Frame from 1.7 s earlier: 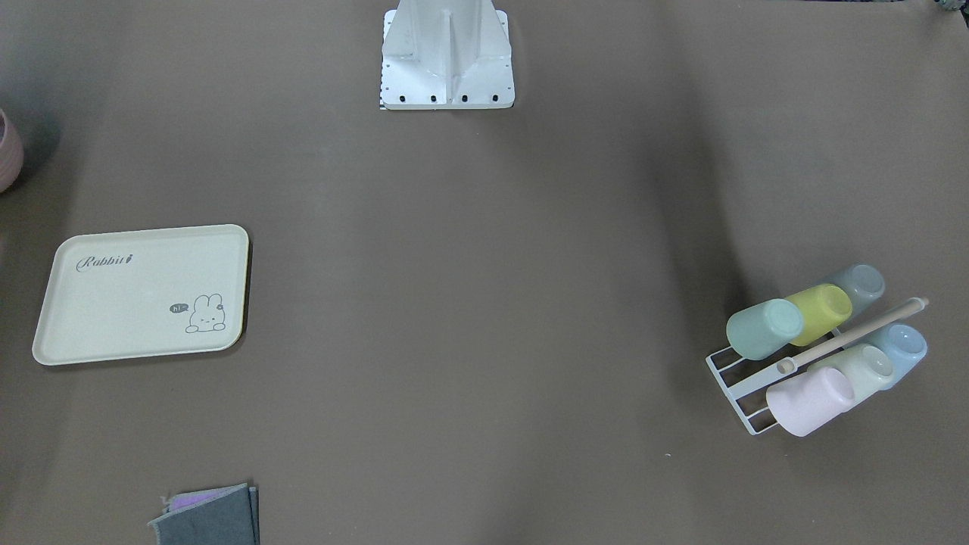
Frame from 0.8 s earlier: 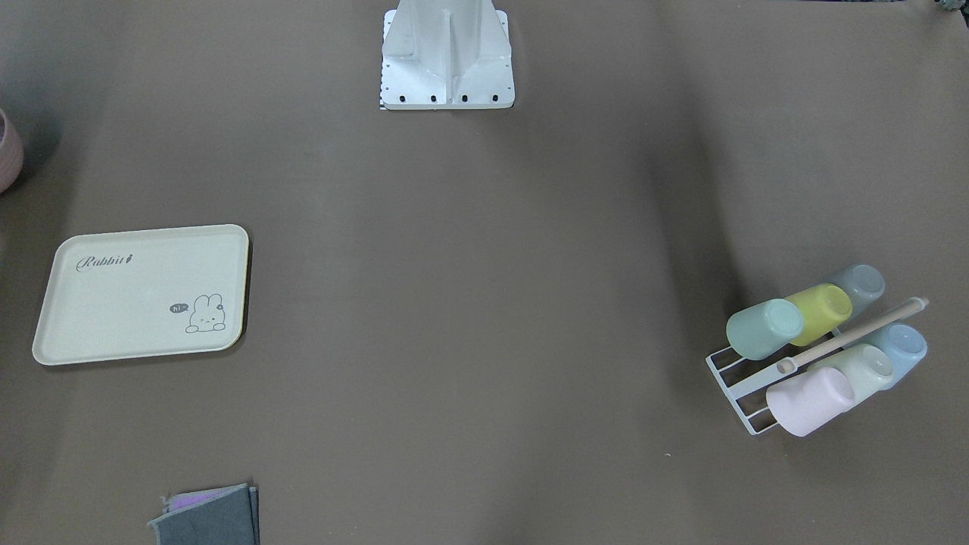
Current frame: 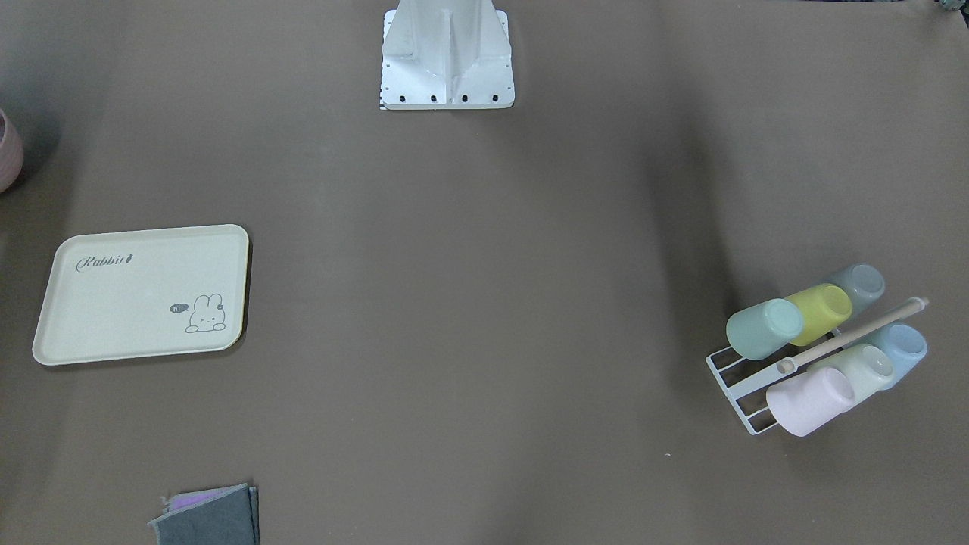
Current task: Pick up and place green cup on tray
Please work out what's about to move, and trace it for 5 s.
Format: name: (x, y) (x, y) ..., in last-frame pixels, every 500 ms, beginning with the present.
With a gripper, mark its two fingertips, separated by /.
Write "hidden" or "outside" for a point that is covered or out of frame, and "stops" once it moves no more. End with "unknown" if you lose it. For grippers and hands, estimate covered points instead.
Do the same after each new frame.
cream rabbit tray: (142, 294) (142, 294) (142, 294) (142, 294) (142, 294) (142, 294) (142, 294) (142, 294) (146, 301) (158, 305) (227, 295)
robot's left gripper: outside outside outside outside outside/(946, 238) outside/(888, 260) (913, 297)/(849, 267) (831, 302)/(809, 269) (763, 296)/(770, 261) (747, 300)/(775, 260) (755, 318)/(787, 278)
robot's right gripper: outside outside outside outside outside (28, 298)/outside (62, 296)/(11, 288) (67, 301)/(28, 295) (65, 298)/(57, 296) (72, 291)/(69, 290) (107, 282)/(104, 282)

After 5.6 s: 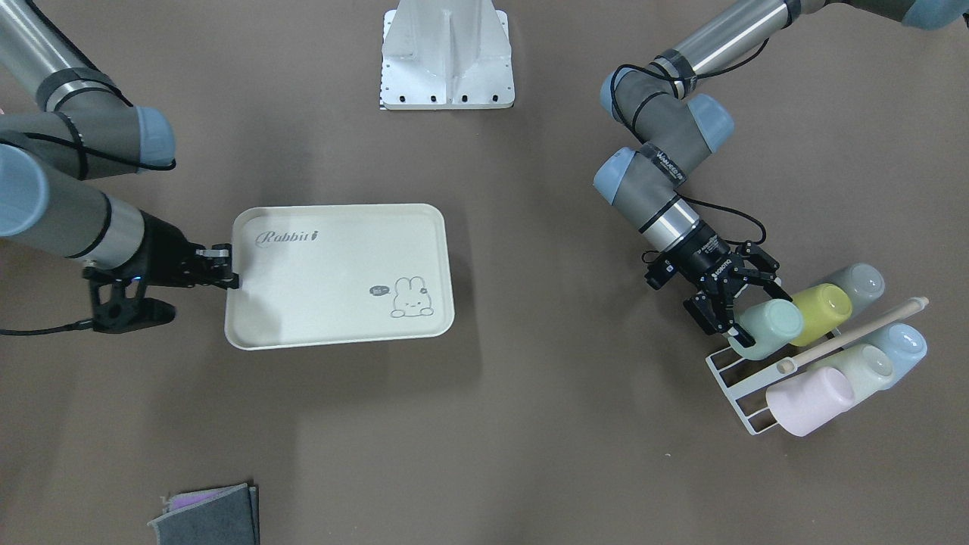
green cup: (763, 329) (764, 329) (766, 329) (766, 329) (766, 329) (768, 329) (770, 329) (772, 327) (777, 323) (783, 318) (795, 304)
cream rabbit tray: (339, 276) (390, 268) (441, 261) (458, 253) (463, 245) (461, 249) stops
robot's left gripper: (752, 343)/(787, 305) (753, 351)/(787, 313) (753, 353)/(787, 316) (751, 354)/(785, 317) (750, 354)/(783, 318) (756, 353)/(781, 326) (757, 353)/(781, 327) (755, 353)/(781, 328) (759, 349)/(785, 324) (765, 344)/(793, 318) (779, 330)/(810, 304)
robot's right gripper: (239, 278)/(236, 279) (324, 262)/(321, 263) (355, 267)/(352, 267) (377, 257)/(375, 258) (377, 252)/(375, 253) (375, 253)/(373, 253) (375, 252)/(373, 252) (383, 250)/(362, 252) (349, 263)/(302, 266) (237, 280)/(183, 281) (71, 290)/(4, 287)

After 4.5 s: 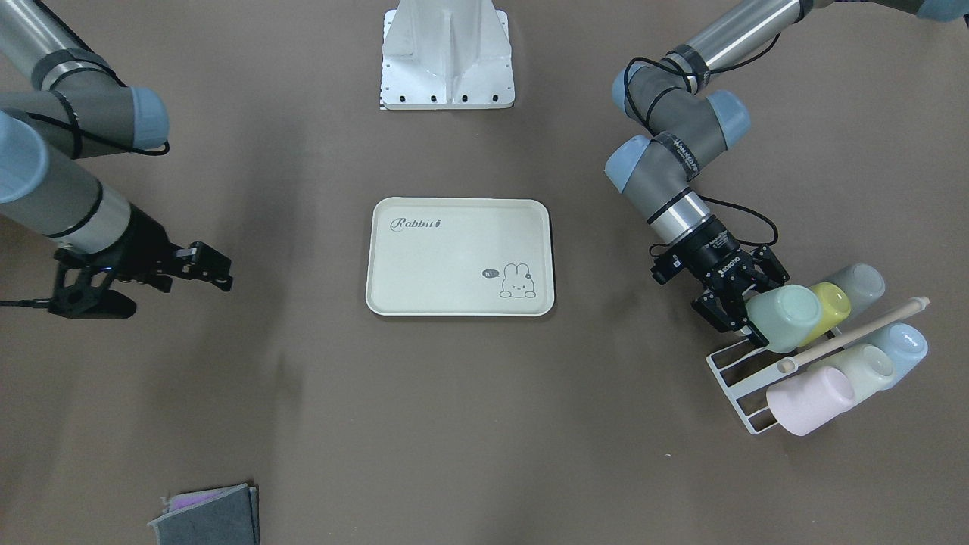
green cup: (783, 318) (795, 304) (806, 291) (785, 298) (714, 292) (637, 286) (562, 273) (488, 250) (444, 238) stops
robot's left gripper: (765, 344)/(793, 318) (779, 329)/(810, 304) (780, 320)/(812, 296) (749, 325)/(777, 307) (689, 319)/(707, 312) (616, 299)/(615, 293) (531, 283)/(516, 266) (458, 259)/(438, 233) (435, 251)/(415, 221) (443, 260)/(423, 229) (444, 265)/(424, 236)
robot's right gripper: (236, 281)/(182, 281) (71, 290)/(3, 287) outside outside outside outside outside outside outside outside outside

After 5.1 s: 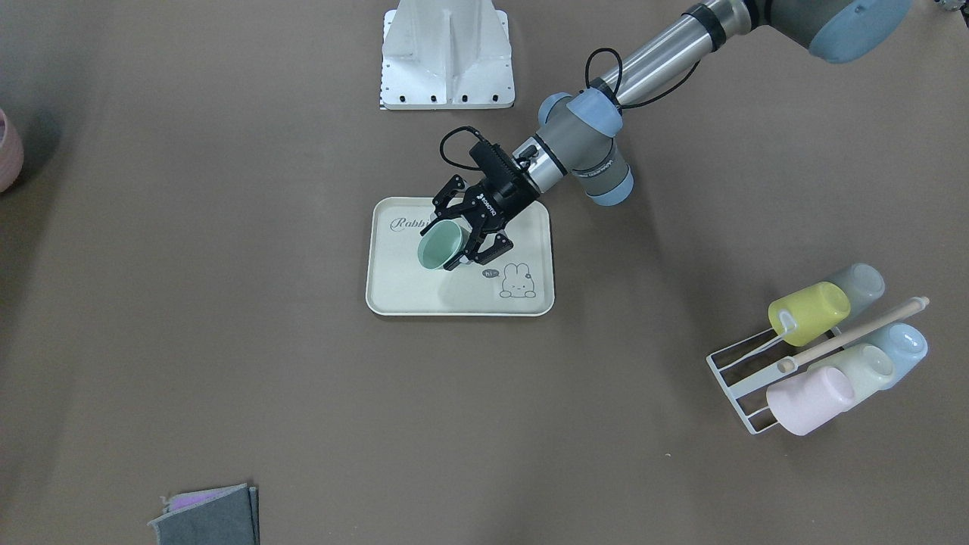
green cup: (447, 245) (447, 244) (451, 244) (460, 242) (471, 240) (478, 238) stops
robot's left gripper: (444, 265)/(424, 236) (444, 263)/(424, 234) (450, 265)/(429, 234) (476, 268)/(448, 229) (483, 266)/(455, 226) (488, 249)/(460, 208) (491, 256)/(457, 217) (580, 316)/(532, 287) (725, 357)/(663, 330) (925, 381)/(829, 356) outside

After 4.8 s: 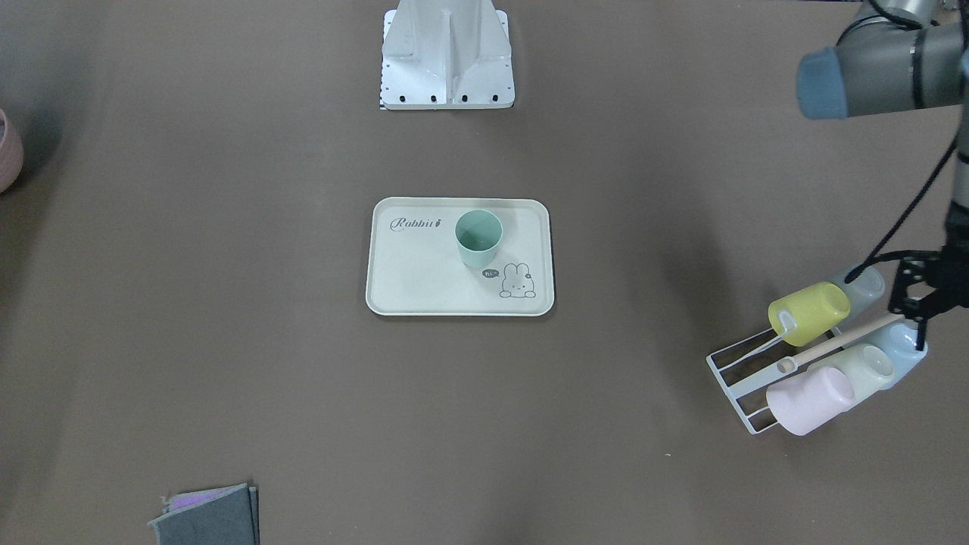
robot's left gripper: outside/(924, 345) outside outside outside stops

